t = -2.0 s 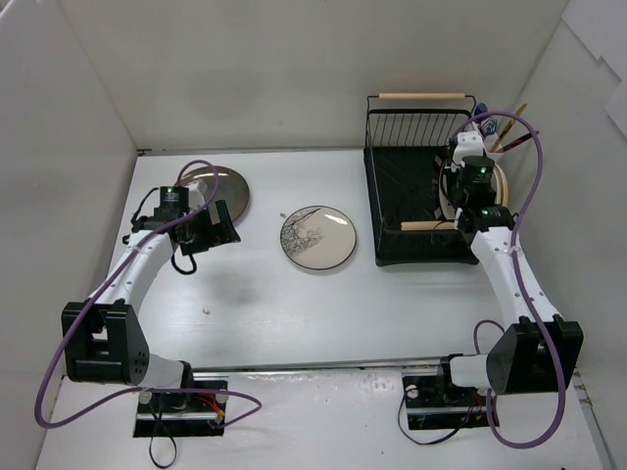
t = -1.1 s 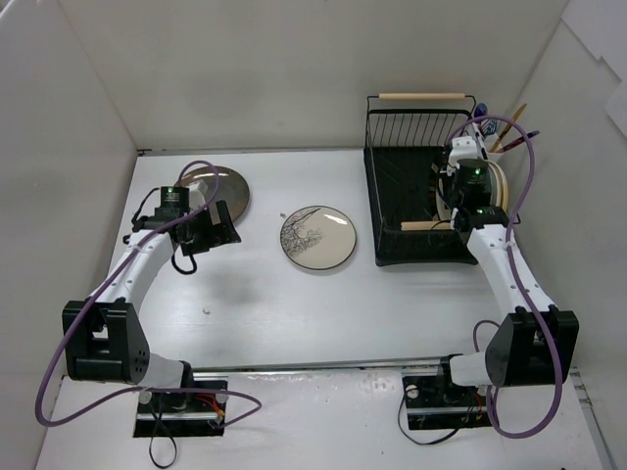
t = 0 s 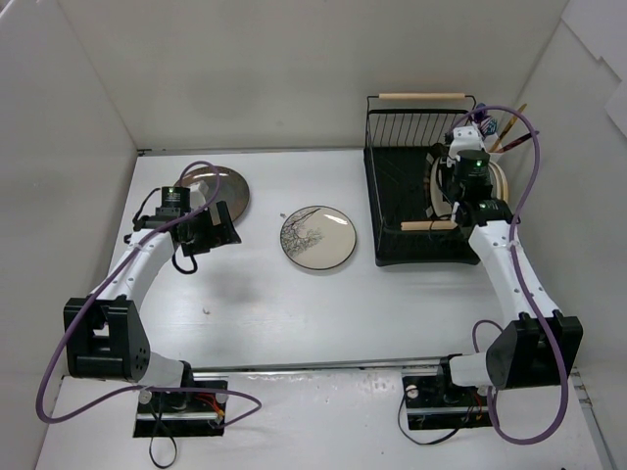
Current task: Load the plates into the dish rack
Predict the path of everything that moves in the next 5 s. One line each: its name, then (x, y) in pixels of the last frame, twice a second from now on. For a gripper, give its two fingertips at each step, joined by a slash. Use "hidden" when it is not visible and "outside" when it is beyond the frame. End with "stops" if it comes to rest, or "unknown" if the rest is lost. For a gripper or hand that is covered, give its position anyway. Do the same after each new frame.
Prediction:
cream plate with tree pattern: (317, 238) (317, 238) (317, 238) (317, 238) (317, 238) (317, 238) (318, 238) (322, 237) (310, 240) (285, 226) (282, 214)
robot's left gripper: (209, 249)/(239, 240) (210, 249)/(240, 240) (211, 250)/(240, 241) (211, 250)/(240, 241) (213, 249)/(242, 240) (251, 252)/(273, 243) (282, 258)/(295, 247) (299, 250)/(302, 245) (288, 252)/(289, 251) (261, 237)/(262, 236) (253, 227)/(254, 226)
robot's right gripper: (453, 182)/(459, 182) (449, 191)/(455, 190) (447, 195)/(452, 194) (442, 194)/(461, 193) (442, 176)/(472, 175) (416, 161)/(446, 159) (402, 178)/(431, 174) (401, 185)/(429, 182) (387, 189)/(414, 184) (344, 191)/(368, 184) (320, 199)/(341, 192)

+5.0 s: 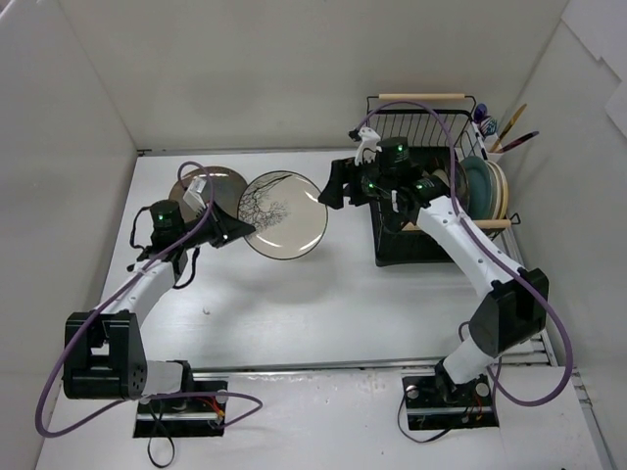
cream plate with tree pattern: (282, 214) (288, 214) (291, 211) (294, 209) (338, 163) (396, 140) (419, 154) (417, 178) (416, 195) (417, 200) (419, 201)
robot's left gripper: (253, 227)/(254, 226) (257, 223)/(258, 222) (258, 223)/(259, 223) (244, 226)/(257, 221) (202, 246)/(229, 231) (185, 252)/(216, 238) (188, 250)/(219, 237) (191, 249)/(221, 236) (194, 251)/(224, 238) stops
robot's right gripper: (320, 199)/(341, 192) (311, 206)/(328, 200) (312, 209)/(314, 208) (316, 208)/(318, 207) (346, 167)/(349, 166) (422, 136)/(427, 135) (434, 165)/(438, 165) (427, 187)/(431, 186) (427, 197)/(431, 197) (427, 203)/(431, 203) (425, 205)/(430, 205)

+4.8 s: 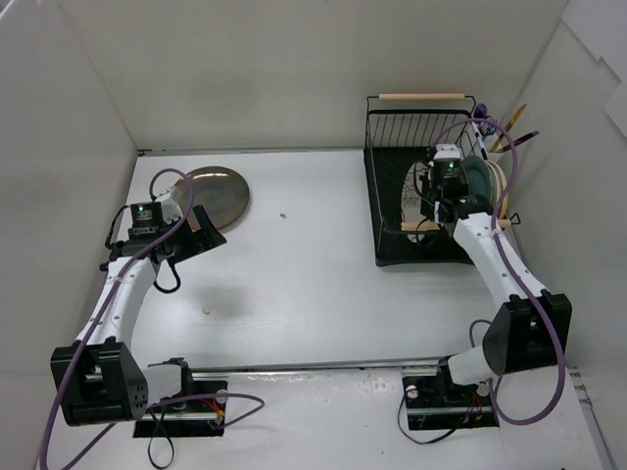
brown glazed plate: (209, 198) (209, 198) (209, 198) (209, 198) (209, 198) (210, 196) (211, 194) (213, 192) (223, 197) (232, 202) (239, 201)
robot's left gripper: (195, 252)/(224, 239) (195, 253)/(225, 240) (195, 254)/(225, 240) (187, 259)/(214, 240) (195, 260)/(208, 239) (198, 241)/(201, 223) (196, 222)/(197, 206) (198, 216)/(198, 214) (208, 228)/(208, 226) (213, 231)/(213, 229) (214, 220)/(213, 218)
robot's right gripper: (429, 205)/(432, 205) (421, 204)/(430, 203) (418, 200)/(442, 200) (420, 178)/(451, 177) (399, 172)/(429, 168) (395, 174)/(424, 169) (395, 167)/(426, 159) (390, 164)/(420, 157) (325, 161)/(349, 153) (285, 196)/(307, 193) (276, 197)/(297, 195)

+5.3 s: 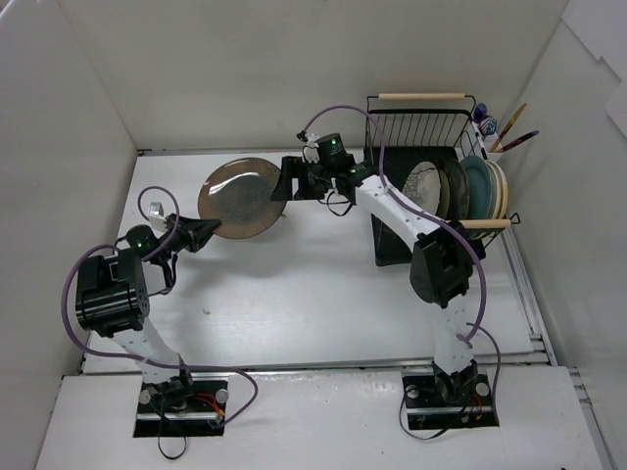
brown glazed plate: (242, 198) (247, 199) (249, 198) (251, 196) (264, 201) (279, 198) (301, 144) (356, 131) (397, 123) (404, 158) (401, 183)
robot's left gripper: (220, 221)/(219, 218) (226, 222)/(225, 220) (226, 220)/(226, 218) (230, 226)/(233, 218) (217, 231)/(229, 220) (197, 253)/(215, 238) (185, 257)/(209, 242) (186, 260)/(210, 245) stops
robot's right gripper: (272, 199)/(293, 198) (269, 198)/(283, 199) (274, 191)/(276, 191) (280, 193)/(282, 193) (292, 196)/(295, 195) (301, 192)/(304, 191) (323, 137)/(326, 136) (371, 109)/(376, 107) (416, 97)/(420, 96) (421, 127)/(425, 126) (414, 157)/(418, 156)

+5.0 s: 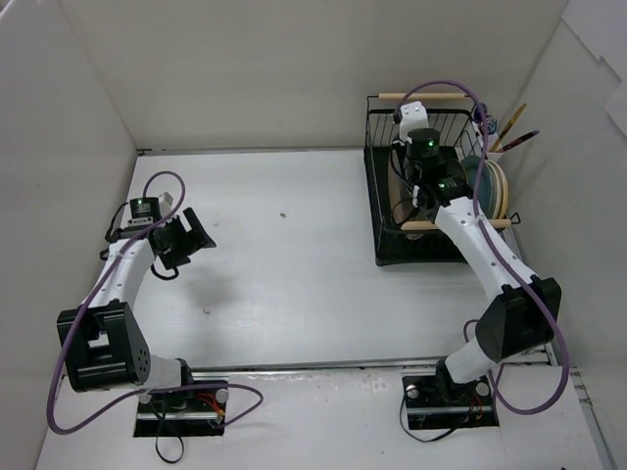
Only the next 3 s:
brown glazed plate: (401, 183) (400, 188) (399, 193) stops
robot's left gripper: (190, 260)/(213, 245) (191, 259)/(214, 245) (194, 260)/(216, 245) (195, 260)/(217, 245) (193, 260)/(216, 245) (176, 249)/(203, 237) (176, 251)/(203, 240)
robot's right gripper: (414, 155)/(418, 154) (411, 171)/(415, 170) (412, 174)/(416, 173) (399, 165)/(415, 162) (387, 159)/(428, 152) (425, 192)/(472, 192) (441, 230)/(487, 239)

